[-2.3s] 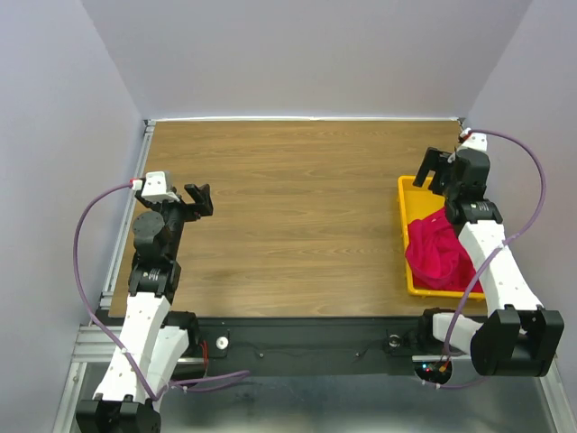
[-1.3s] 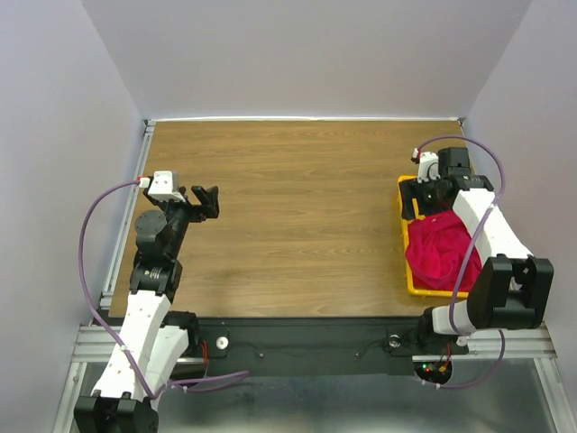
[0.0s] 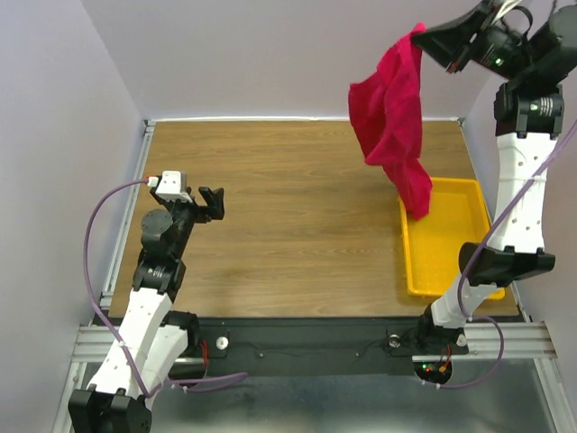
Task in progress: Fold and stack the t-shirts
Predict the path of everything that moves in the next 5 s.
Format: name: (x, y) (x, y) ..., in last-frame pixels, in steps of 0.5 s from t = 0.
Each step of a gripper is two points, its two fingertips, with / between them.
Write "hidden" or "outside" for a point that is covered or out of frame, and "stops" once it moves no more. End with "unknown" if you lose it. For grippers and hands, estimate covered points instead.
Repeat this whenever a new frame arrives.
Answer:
red t-shirt: (392, 117) (351, 150) (330, 187) (320, 213) (321, 217) stops
yellow plastic bin: (447, 237) (447, 237) (447, 237) (447, 237) (447, 237) (448, 233) (448, 209) (450, 176) (454, 162) stops
robot's left gripper: (191, 187)/(221, 188) (193, 189)/(223, 190) (188, 189)/(219, 190) (184, 188)/(216, 188) (185, 187)/(217, 188) (187, 187)/(219, 189) (188, 187)/(220, 189) (190, 187)/(222, 190) (194, 187)/(224, 191) (233, 191)/(256, 198) (290, 173)/(310, 178)
robot's right gripper: (413, 31)/(413, 31) (360, 40)/(360, 40) (312, 87)/(312, 87) (303, 194)/(316, 175) (390, 209)/(418, 201) (402, 231)/(417, 228) (406, 205)/(409, 205) (408, 166)/(411, 165) (407, 160)/(427, 155) (386, 144)/(412, 132) (349, 224)/(357, 206)

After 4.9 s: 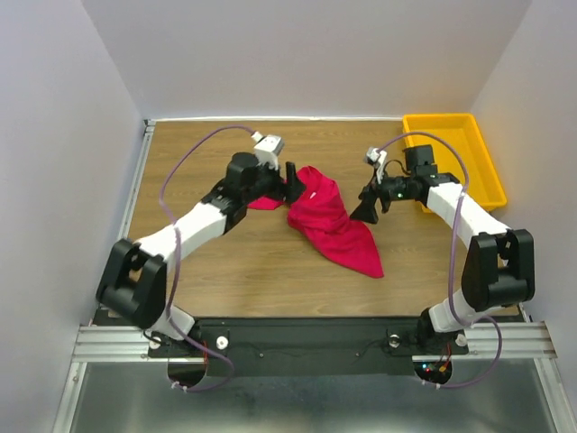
red t-shirt: (321, 217) (321, 217) (321, 217) (316, 217) (309, 226) (301, 235) (298, 233) (299, 225) (312, 216) (316, 231) (316, 235)
robot's left gripper: (284, 178)/(305, 185) (304, 173)/(320, 174) (311, 173)/(311, 173) (280, 169)/(280, 169) (251, 216)/(251, 216) (257, 266)/(257, 266) (256, 267)/(256, 267) (252, 257)/(252, 257) (244, 224)/(244, 224) (249, 262)/(252, 260) (232, 244)/(248, 234)
robot's right gripper: (350, 216)/(358, 198) (353, 230)/(363, 211) (354, 228)/(365, 208) (349, 234)/(354, 212) (338, 236)/(342, 212) (314, 201)/(323, 187) (265, 215)/(275, 203) (300, 168)/(300, 168) (374, 176)/(374, 176) (370, 266)/(372, 256) (349, 195)/(364, 179)

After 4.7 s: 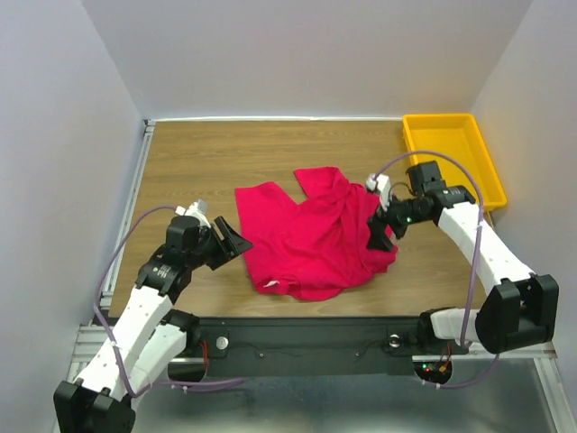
red t-shirt: (316, 235) (316, 235) (316, 235) (315, 235) (312, 231) (308, 229) stops
robot's left gripper: (236, 253)/(251, 244) (232, 252)/(248, 242) (233, 247)/(248, 237) (246, 242)/(246, 242) (219, 221)/(219, 221) (212, 214)/(212, 214) (207, 212)/(207, 212) (205, 215)/(205, 215) stops
robot's right gripper: (366, 247)/(377, 226) (338, 183)/(354, 175) (325, 168)/(342, 163) (325, 173)/(340, 169) (342, 168)/(342, 168) (345, 158)/(357, 155) (344, 179)/(364, 165) (365, 170)/(380, 164) (377, 166)/(388, 162) (373, 177)/(377, 177) (376, 168)/(376, 168)

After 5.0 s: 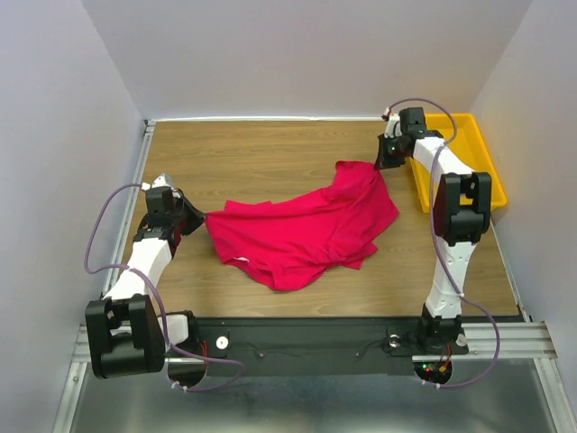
red t-shirt: (305, 228) (303, 227) (301, 225) (301, 225) (301, 225) (301, 225) (302, 222) (298, 216) (293, 214) stops
robot's left gripper: (204, 215)/(204, 215) (201, 210)/(201, 210) (203, 211)/(203, 211) (203, 210)/(203, 210) (203, 210)/(203, 210) (203, 210)/(203, 210) (203, 210)/(203, 210) (197, 199)/(197, 199) stops
robot's right gripper: (376, 168)/(376, 168) (381, 149)/(381, 149) (376, 174)/(379, 174) (376, 177)/(382, 176) (379, 175)/(383, 174) (381, 169)/(381, 169) (372, 159)/(372, 159) (352, 136)/(352, 136) (325, 136)/(330, 137) (325, 141)/(339, 141) (355, 159)/(372, 160)

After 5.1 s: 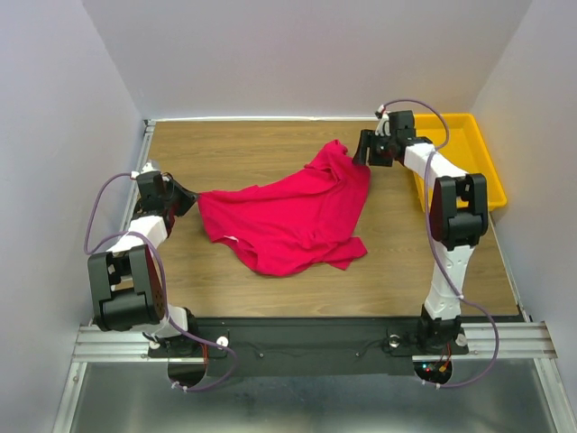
red t-shirt: (292, 214) (294, 215) (297, 218) (301, 219) (303, 219) (304, 218) (307, 215) (308, 209) stops
robot's left gripper: (197, 195)/(197, 195) (192, 195)/(192, 195) (182, 180)/(182, 180) (173, 168)/(184, 160) (197, 202)/(208, 195) (204, 211)/(214, 204) (233, 223)/(244, 218) (250, 238)/(261, 234) (289, 267)/(302, 269) (321, 263)/(336, 267) (315, 269)/(315, 269)
robot's right gripper: (354, 162)/(370, 163) (369, 174)/(369, 174) (401, 205)/(401, 205) (386, 218)/(407, 204) (314, 182)/(329, 173) (316, 181)/(325, 177) (329, 151)/(329, 151) (354, 143)/(379, 146) (356, 182)/(377, 167) (377, 201)/(399, 190) (380, 206)/(402, 196)

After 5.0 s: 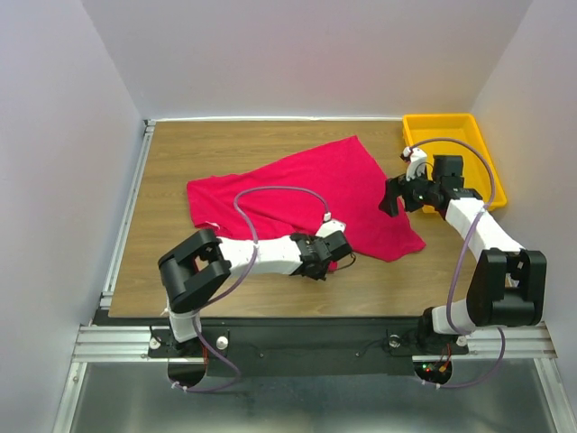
red t-shirt: (308, 207) (312, 226) (312, 227) (312, 227) (312, 227) (315, 228) (321, 229) stops
robot's left gripper: (314, 270)/(314, 270) (313, 309)/(313, 309) (251, 230)/(275, 226) (183, 223)/(198, 209) (191, 206)/(198, 200) (228, 186)/(228, 186) (271, 245)/(283, 246) (223, 226)/(238, 217) (225, 236)/(237, 225) (226, 229)/(234, 222) (229, 224)/(229, 224)
robot's right gripper: (380, 206)/(402, 196) (380, 206)/(402, 196) (366, 180)/(383, 171) (345, 154)/(362, 150) (345, 170)/(362, 167) (350, 169)/(368, 164) (355, 179)/(374, 173) stops

